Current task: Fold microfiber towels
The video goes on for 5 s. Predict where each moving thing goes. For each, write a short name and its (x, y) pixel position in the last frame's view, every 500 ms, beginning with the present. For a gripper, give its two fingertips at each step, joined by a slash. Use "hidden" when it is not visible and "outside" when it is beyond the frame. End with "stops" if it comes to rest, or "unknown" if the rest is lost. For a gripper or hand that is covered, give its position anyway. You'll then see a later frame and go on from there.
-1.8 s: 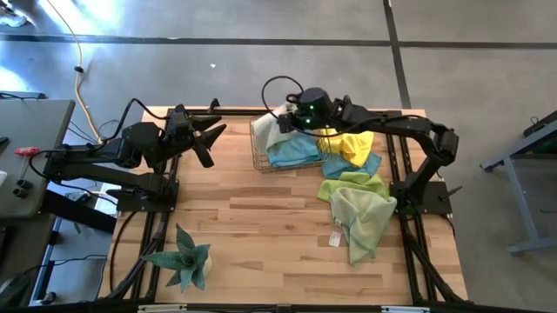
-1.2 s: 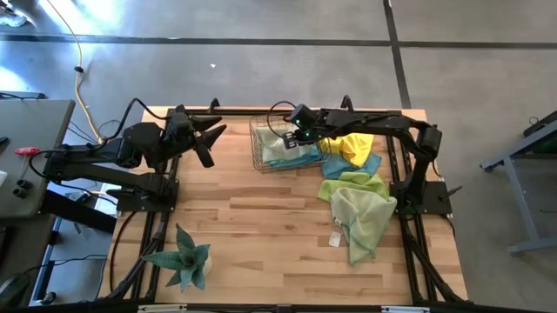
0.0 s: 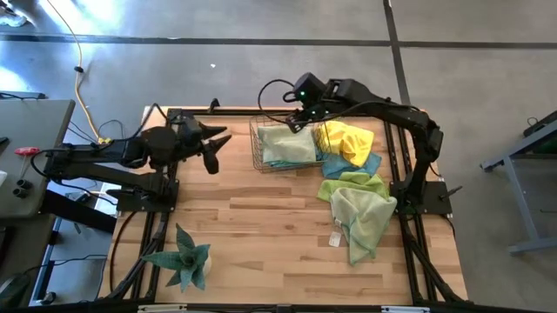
robot's left gripper: (229, 130)/(233, 137) (238, 142)/(242, 149) (242, 155)/(244, 161) (246, 167)/(247, 173) (244, 179)/(245, 186) (250, 193)/(251, 200) (251, 199)/(252, 206) stops
robot's right gripper: (295, 120)/(304, 113) (324, 146)/(333, 137) (361, 201)/(368, 191) (356, 218)/(355, 206) (346, 218)/(344, 206) (350, 221)/(347, 209) (349, 219)/(345, 208) (349, 222)/(346, 215) (352, 222)/(350, 217) (351, 212)/(349, 208) (346, 215)/(346, 215)

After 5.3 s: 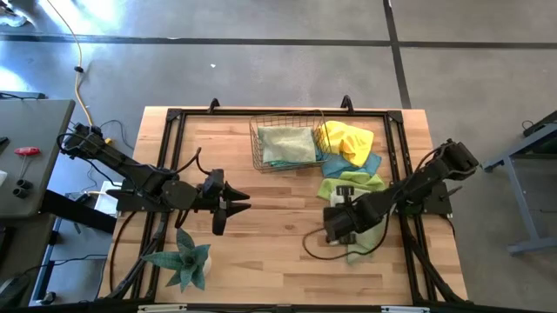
pale green towel with tag: (359, 219) (348, 223) (313, 217) (310, 214) stops
robot's left gripper: (251, 199)/(252, 206) (254, 201)/(254, 211) (266, 181)/(269, 195) (275, 175)/(278, 189) (282, 175)/(284, 188) (285, 180)/(285, 180) (284, 182)/(284, 182) (284, 184)/(284, 187) (283, 181)/(282, 193) (280, 186)/(276, 198) (291, 192)/(287, 204)
robot's right gripper: (335, 214)/(335, 214) (306, 200)/(306, 200) (287, 187)/(287, 187) (285, 177)/(285, 177) (283, 175)/(283, 175) (283, 175)/(283, 175) (283, 177)/(283, 177) (284, 179)/(284, 179) (289, 185)/(289, 185) (285, 193)/(285, 193) (285, 194)/(285, 194)

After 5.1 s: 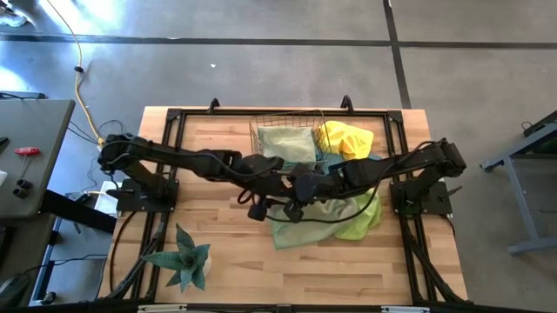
robot's left gripper: (289, 193)/(286, 204) (283, 194)/(281, 199) (280, 197)/(280, 197) (279, 195)/(279, 195) (273, 192)/(273, 192) (272, 194)/(272, 194) (268, 193)/(268, 193) (267, 199)/(267, 199) stops
robot's right gripper: (286, 194)/(286, 194) (285, 195)/(285, 195) (284, 192)/(285, 192) (289, 199)/(293, 194) (298, 224)/(301, 218) (277, 218)/(280, 215) (271, 215)/(275, 213) (265, 212)/(276, 207) (269, 234)/(279, 225) (274, 234)/(282, 224) (279, 228)/(288, 219)

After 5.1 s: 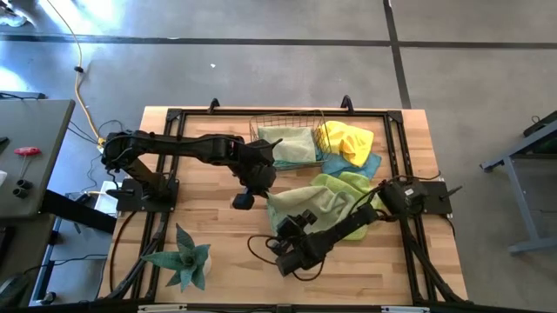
pale green towel with tag: (309, 216) (309, 216) (309, 216) (309, 217) (309, 217) (308, 217) (308, 217) (307, 217) (305, 218) (302, 222) (297, 227)
robot's left gripper: (268, 198)/(268, 198) (268, 199)/(268, 199) (268, 199)/(268, 199) (265, 207)/(265, 207) (266, 208)/(266, 208) (262, 209)/(262, 209) (263, 209)/(263, 209) (262, 211)/(262, 211) (260, 215)/(260, 215) (254, 215)/(254, 215) (255, 215)/(255, 215)
robot's right gripper: (279, 224)/(288, 216) (278, 233)/(286, 223) (278, 225)/(288, 218) (274, 231)/(283, 222) (278, 226)/(286, 218) (277, 223)/(286, 215) (285, 220)/(294, 213) (277, 220)/(284, 214) (279, 217)/(279, 217) (285, 224)/(285, 224) (278, 236)/(278, 236)

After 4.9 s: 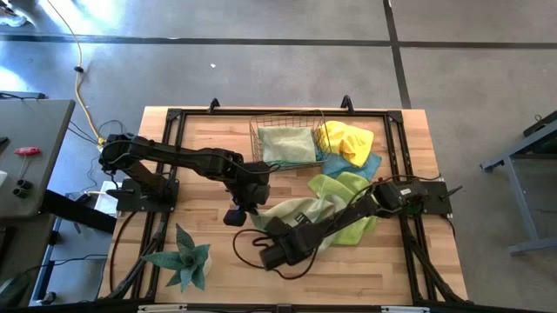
pale green towel with tag: (298, 227) (294, 229) (291, 231) (289, 233) (289, 234) (289, 235) (289, 235) (288, 236) (283, 229) (277, 218) (274, 201)
lime green towel: (344, 208) (342, 210) (340, 211) (339, 212) (339, 212) (339, 212) (339, 212) (339, 212) (337, 212) (332, 211) (328, 210)
robot's left gripper: (256, 215)/(256, 215) (254, 218)/(254, 218) (254, 218)/(254, 218) (254, 218)/(254, 218) (254, 218)/(254, 218) (254, 218)/(254, 218) (254, 218)/(254, 218) (251, 218)/(251, 218) (246, 201)/(246, 201) (245, 188)/(245, 188) (242, 167)/(242, 167)
robot's right gripper: (280, 234)/(280, 234) (272, 239)/(272, 239) (272, 239)/(272, 239) (274, 243)/(274, 243) (272, 244)/(277, 240) (269, 247)/(273, 243) (271, 245)/(275, 242) (280, 242)/(281, 242) (292, 232)/(292, 231) (305, 204)/(305, 204) (309, 181)/(309, 181)

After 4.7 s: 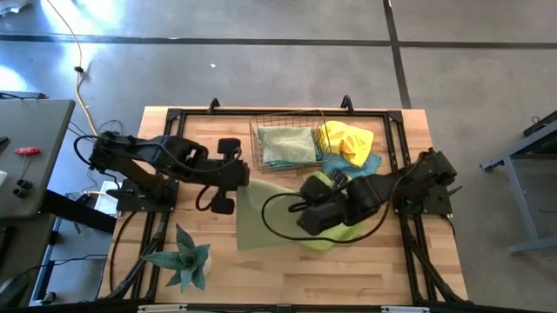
pale green towel with tag: (274, 214) (274, 193) (273, 176) (271, 175) (265, 188) (267, 176) (271, 166) (272, 160) (272, 155) (279, 195) (281, 215)
robot's left gripper: (247, 179)/(247, 179) (238, 158)/(238, 158) (236, 139)/(236, 139) (234, 160)/(234, 160) (235, 168)/(235, 168) (232, 144)/(232, 144) (232, 144)/(232, 144) (230, 145)/(230, 145) (228, 137)/(228, 137) (241, 202)/(241, 202) (247, 243)/(247, 243)
robot's right gripper: (307, 195)/(307, 195) (312, 167)/(312, 167) (302, 139)/(302, 139) (302, 158)/(302, 158) (307, 162)/(307, 162) (303, 136)/(303, 136) (304, 136)/(304, 136) (316, 135)/(316, 135) (317, 124)/(317, 124) (322, 184)/(322, 184) (317, 226)/(317, 226)

